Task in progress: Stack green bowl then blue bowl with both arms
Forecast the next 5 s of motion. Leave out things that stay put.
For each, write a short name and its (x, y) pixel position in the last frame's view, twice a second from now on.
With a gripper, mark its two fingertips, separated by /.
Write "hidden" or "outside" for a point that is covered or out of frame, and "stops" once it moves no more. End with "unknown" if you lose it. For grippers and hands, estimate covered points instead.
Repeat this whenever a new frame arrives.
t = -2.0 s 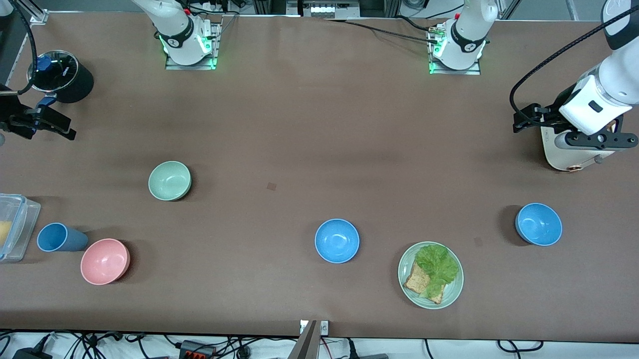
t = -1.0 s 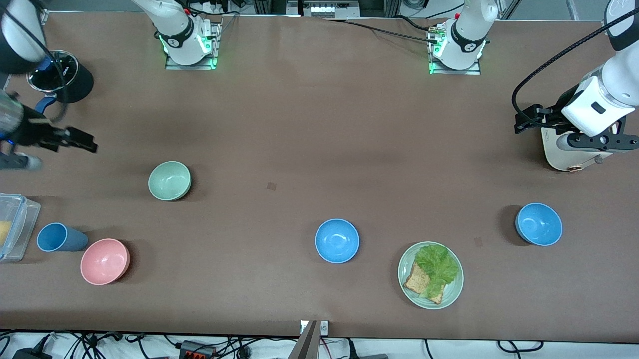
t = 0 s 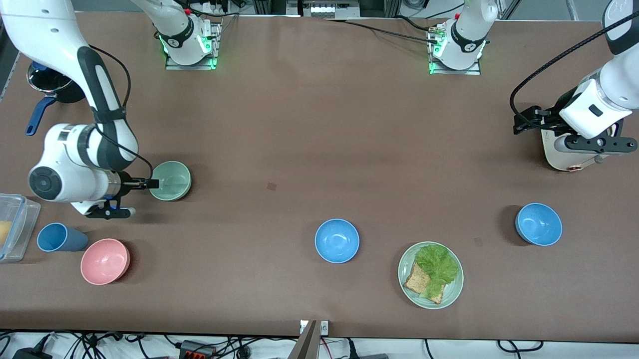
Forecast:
green bowl: (170, 181) (171, 181) (190, 181) (255, 173) (306, 164) (317, 163) stops
robot's left gripper: (516, 131)/(553, 133) (516, 131)/(554, 133) (517, 131)/(555, 134) (518, 131)/(555, 134) (518, 131)/(555, 134) (518, 131)/(556, 134) (525, 143)/(562, 144) (532, 193)/(565, 196) (553, 209)/(583, 215) (553, 214)/(581, 221) (549, 218)/(571, 224)
robot's right gripper: (129, 184)/(156, 184) (150, 184)/(161, 184) (159, 187)/(161, 187) (228, 186)/(230, 185) (288, 166)/(290, 166) (299, 164)/(300, 164) (297, 164)/(305, 164) (255, 168)/(286, 170) (170, 192)/(203, 199) (94, 189)/(128, 194) (31, 173)/(68, 177)

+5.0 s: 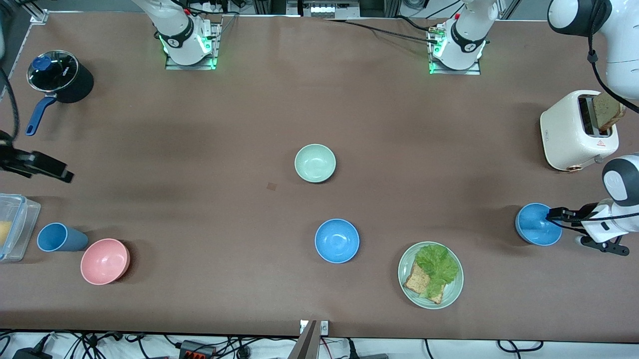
blue bowl: (539, 224) (539, 224) (534, 218) (530, 201) (492, 186) (419, 170) (374, 166) (329, 167) (320, 167) (315, 157) (313, 161)
robot's left gripper: (549, 218)/(572, 224) (549, 221)/(559, 224) (552, 223)/(553, 224) (547, 212)/(548, 213) (508, 194)/(510, 194) (434, 173)/(436, 173) (396, 167)/(398, 167) (345, 163)/(346, 163) (338, 158)/(340, 158) (333, 151)/(335, 150) (329, 154)/(331, 153)
robot's right gripper: (34, 174)/(70, 178) (18, 152)/(60, 155) (17, 149)/(58, 152) (27, 139)/(67, 142) (38, 128)/(77, 131) stops

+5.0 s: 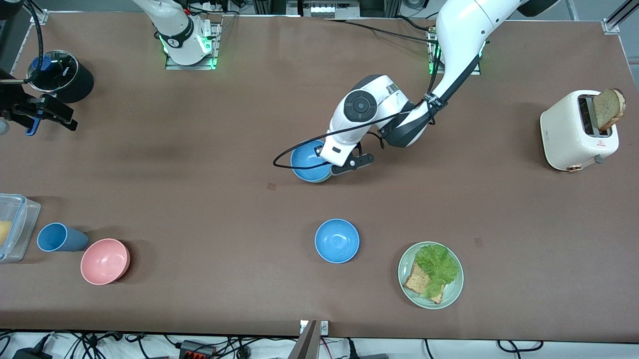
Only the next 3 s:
robot's left gripper: (329, 154)/(331, 153) (338, 163)/(349, 158) (379, 167)/(393, 163) (425, 175)/(446, 176) (478, 166)/(511, 166) (507, 145)/(543, 142) (505, 135)/(540, 133)

